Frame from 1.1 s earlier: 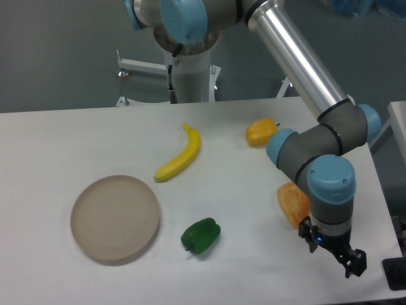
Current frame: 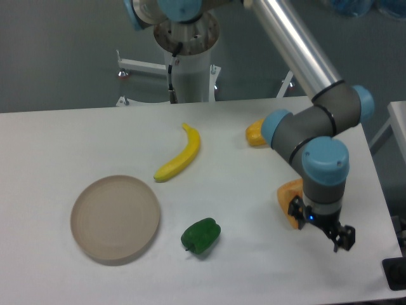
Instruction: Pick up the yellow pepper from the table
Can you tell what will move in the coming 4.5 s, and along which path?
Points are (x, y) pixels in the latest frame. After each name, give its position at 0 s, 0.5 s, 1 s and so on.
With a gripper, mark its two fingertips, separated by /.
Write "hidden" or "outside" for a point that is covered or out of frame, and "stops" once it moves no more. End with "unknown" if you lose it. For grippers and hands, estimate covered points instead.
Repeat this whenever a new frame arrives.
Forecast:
yellow bell pepper: (262, 132) (262, 132) (262, 132) (262, 132) (262, 132) (262, 132) (263, 132) (271, 135) (280, 147) (270, 170)
gripper: (339, 258)/(305, 236) (330, 193)/(300, 170) (296, 144)/(278, 117) (272, 132)/(256, 108) (271, 140)/(256, 116) (269, 139)/(255, 115) (269, 138)/(258, 120) (275, 137)/(266, 123) (293, 147)/(280, 134) (282, 172)/(264, 160)

